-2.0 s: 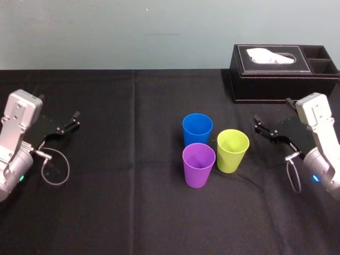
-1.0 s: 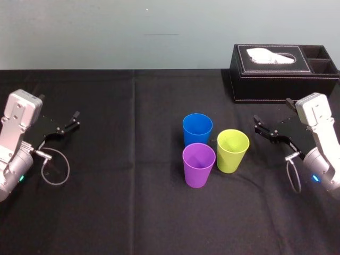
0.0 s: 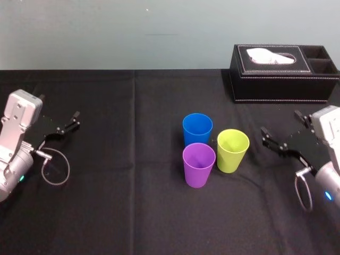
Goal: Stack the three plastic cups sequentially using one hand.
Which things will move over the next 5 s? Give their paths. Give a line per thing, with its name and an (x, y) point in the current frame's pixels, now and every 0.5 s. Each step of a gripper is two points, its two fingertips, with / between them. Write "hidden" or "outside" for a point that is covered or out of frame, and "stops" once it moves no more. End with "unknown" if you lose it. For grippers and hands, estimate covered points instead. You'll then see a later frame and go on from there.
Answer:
lime green plastic cup: (232, 150) (232, 150) (232, 150) (232, 150) (232, 150) (231, 149) (231, 149) (231, 149) (232, 146) (239, 130) (241, 115)
robot's right gripper: (263, 128)/(293, 114) (255, 168)/(283, 151) (236, 171)/(263, 155) (226, 162)/(252, 146) (217, 154)/(242, 138) (216, 148)/(242, 135) (213, 150)/(238, 137) (212, 150)/(238, 136) (214, 148)/(235, 137) (219, 140)/(238, 130) (225, 110)/(246, 100)

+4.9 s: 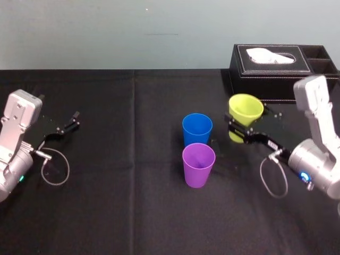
lime green plastic cup: (245, 117) (225, 105) (208, 98) (201, 108) (199, 112) (198, 114) (198, 118) (198, 124) (198, 130) stops
robot's right gripper: (226, 116)/(246, 106) (207, 91)/(228, 80) (187, 97)/(208, 86) (183, 108)/(202, 96) (182, 112)/(201, 100) (181, 115)/(200, 103) (179, 117)/(203, 101) (183, 114)/(209, 98) (222, 133)/(249, 117) (222, 185)/(246, 165) (203, 193)/(226, 170)

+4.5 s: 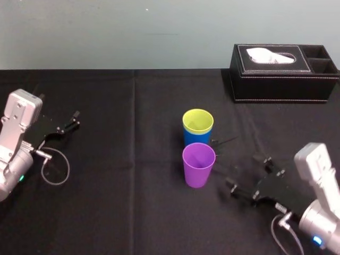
purple plastic cup: (199, 165) (199, 165) (199, 165) (199, 165) (198, 164) (197, 164) (197, 164) (199, 160) (209, 142) (214, 119) (216, 99)
robot's right gripper: (225, 181)/(249, 161) (204, 194)/(227, 171) (194, 178)/(218, 158) (186, 173)/(210, 154) (182, 167)/(206, 148) (177, 169)/(201, 150) (180, 166)/(198, 152) (182, 164)/(199, 149) (193, 145)/(211, 129) (203, 117)/(223, 102) (200, 99)/(220, 85)

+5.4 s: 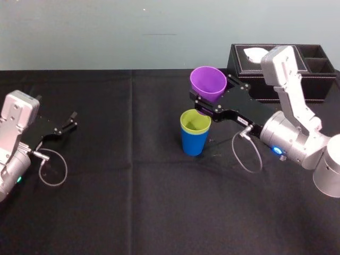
purple plastic cup: (208, 90) (204, 93) (201, 96) (200, 100) (199, 105) (198, 112) (198, 114) (198, 124) stops
robot's right gripper: (193, 92)/(213, 78) (187, 93)/(206, 80) (185, 97)/(203, 85) (182, 102)/(201, 90) (184, 106)/(202, 95) (183, 113)/(200, 102) (182, 115)/(200, 104) (180, 117)/(204, 102) (199, 104)/(226, 91) (242, 104)/(274, 98) (235, 118)/(266, 111)

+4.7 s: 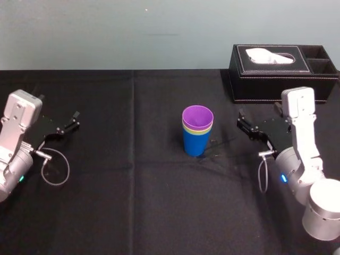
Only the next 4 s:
robot's right gripper: (241, 113)/(273, 106) (235, 118)/(266, 111) stops

